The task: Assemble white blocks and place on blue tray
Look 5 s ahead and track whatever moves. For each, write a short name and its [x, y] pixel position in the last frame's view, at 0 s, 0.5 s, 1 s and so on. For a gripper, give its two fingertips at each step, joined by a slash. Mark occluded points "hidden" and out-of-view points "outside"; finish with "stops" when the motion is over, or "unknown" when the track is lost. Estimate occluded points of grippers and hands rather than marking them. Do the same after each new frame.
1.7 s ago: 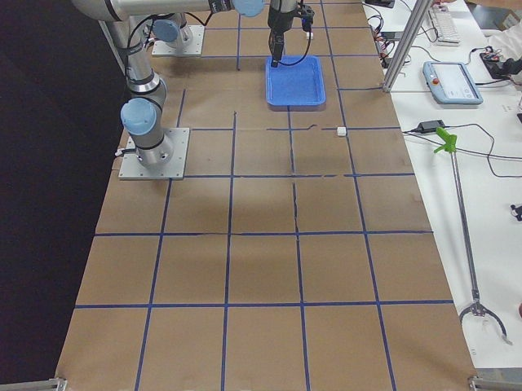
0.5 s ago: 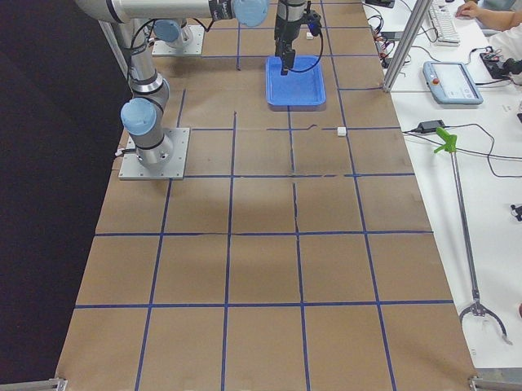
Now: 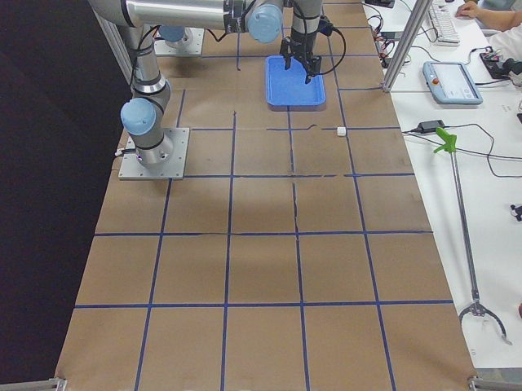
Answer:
white block: hidden hidden hidden hidden [310, 36] [307, 41] [298, 58] [291, 71] [290, 74] [289, 77] [289, 79]
robot's left gripper: outside/[286, 6] [299, 19]/[301, 29] [306, 28]/[308, 38] [308, 32]/[309, 40] [309, 34]/[309, 38] [310, 39]/[309, 43] [300, 59]/[296, 63] [292, 70]/[286, 71] [291, 74]/[284, 75] [294, 76]/[287, 77] [292, 78]/[285, 79]
robot's right gripper: [288, 70]/[306, 83] [308, 79]/[332, 84] [326, 95]/[351, 95] [331, 113]/[354, 112] [333, 125]/[354, 124] [330, 132]/[351, 132] [330, 133]/[349, 132] [331, 132]/[350, 130] [333, 131]/[346, 130] [337, 131]/[345, 130] [341, 126]/[348, 125]

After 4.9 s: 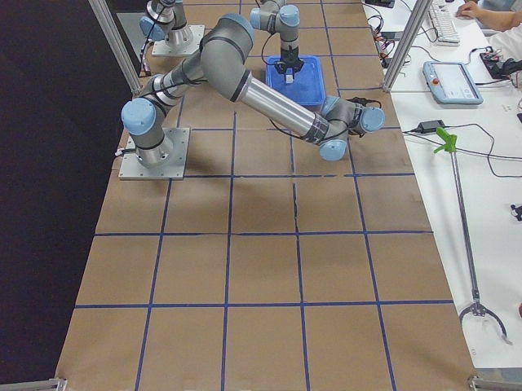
robot's left gripper: [293, 78]/[286, 78] [293, 78]/[284, 79] [296, 65]/[278, 67] [292, 25]/[274, 30] outside/[270, 9] outside outside stops
robot's right gripper: [340, 128]/[348, 128] [339, 114]/[347, 114] [327, 106]/[336, 107] [316, 97]/[323, 98] [305, 86]/[312, 87] [293, 83]/[300, 83] [286, 84]/[293, 85] stops

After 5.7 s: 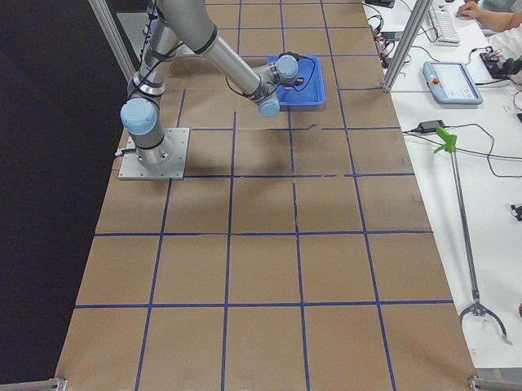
robot's right gripper: [285, 85]/[292, 85] [285, 85]/[292, 85] [285, 85]/[292, 85] [284, 84]/[292, 85] [283, 84]/[293, 84] [283, 84]/[292, 84] [283, 84]/[293, 84] [283, 83]/[294, 84] [285, 76]/[302, 83] [293, 78]/[307, 89] [298, 75]/[310, 89]

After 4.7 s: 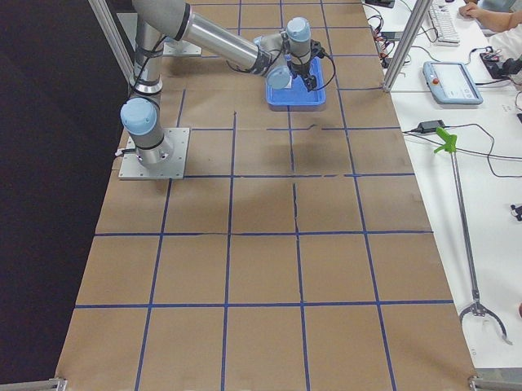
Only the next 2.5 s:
robot's right gripper: [295, 79]/[309, 91] [297, 69]/[307, 85] [286, 57]/[290, 74] [280, 49]/[282, 65] [281, 53]/[282, 69] [281, 54]/[282, 70]

